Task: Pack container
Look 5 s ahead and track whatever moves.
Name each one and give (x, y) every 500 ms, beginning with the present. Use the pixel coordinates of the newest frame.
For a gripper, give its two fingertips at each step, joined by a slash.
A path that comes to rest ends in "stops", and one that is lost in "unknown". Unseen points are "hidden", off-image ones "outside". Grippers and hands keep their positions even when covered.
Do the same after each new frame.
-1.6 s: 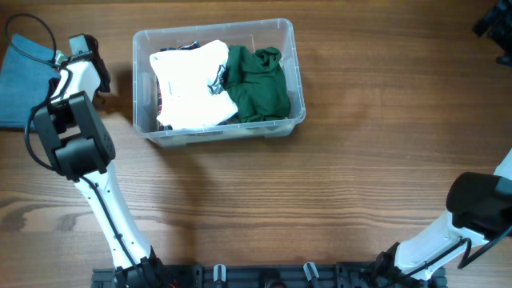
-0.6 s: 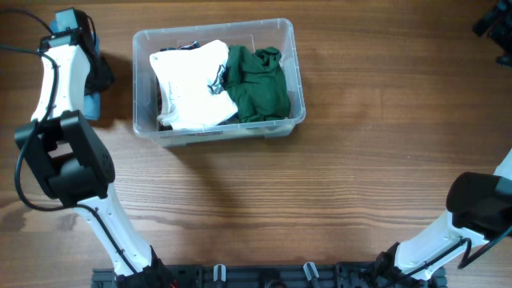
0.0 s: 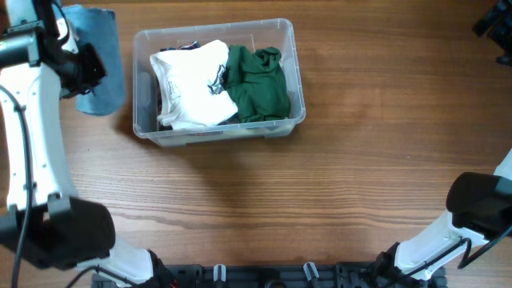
folded blue jeans: (96, 59) (133, 47) (182, 40) (252, 41) (284, 53) (273, 67) (260, 72) (254, 74) (248, 76) stops
robot's left gripper: (95, 79)/(98, 78) (126, 65)/(129, 64) (178, 40)/(181, 40) (268, 43)/(271, 43) (281, 62)/(283, 62) (247, 79)/(249, 78) (223, 93)/(225, 91) (211, 93)/(232, 83) (207, 72)/(232, 72) (201, 64)/(208, 64) (201, 62)/(213, 62)

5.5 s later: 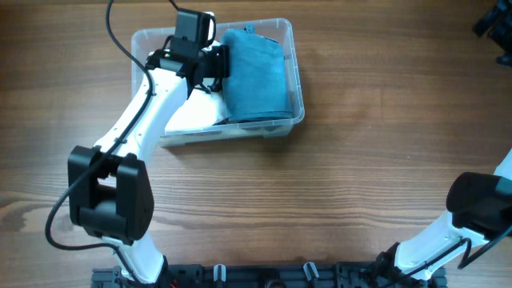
robot's left gripper: (198, 58)/(227, 59) (189, 46)/(220, 46) (247, 57)/(251, 58) (248, 59)/(252, 60) (236, 69)/(241, 69) (229, 83)/(232, 82) (199, 81)/(239, 76) (177, 102)/(223, 97) (155, 53)/(205, 55) (126, 118)/(173, 122) (143, 142)/(186, 151)

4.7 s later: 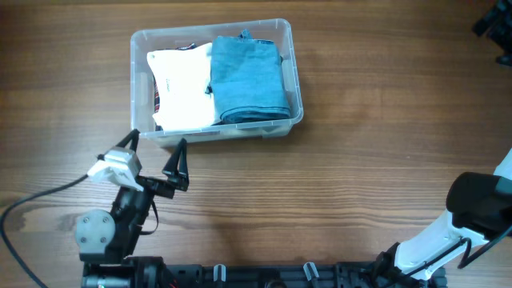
robot's left gripper: (137, 131)/(181, 139) (143, 146)/(185, 153) (146, 149)/(186, 156) (150, 152)/(189, 158) stops
robot's right gripper: (478, 25)/outside (478, 25)/outside (478, 25)/outside (478, 25)/outside (478, 25)/outside (450, 13)/(491, 40) (418, 39)/(474, 52) (385, 123)/(448, 106) (365, 145)/(418, 131) (354, 150)/(401, 138) (352, 153)/(397, 142)

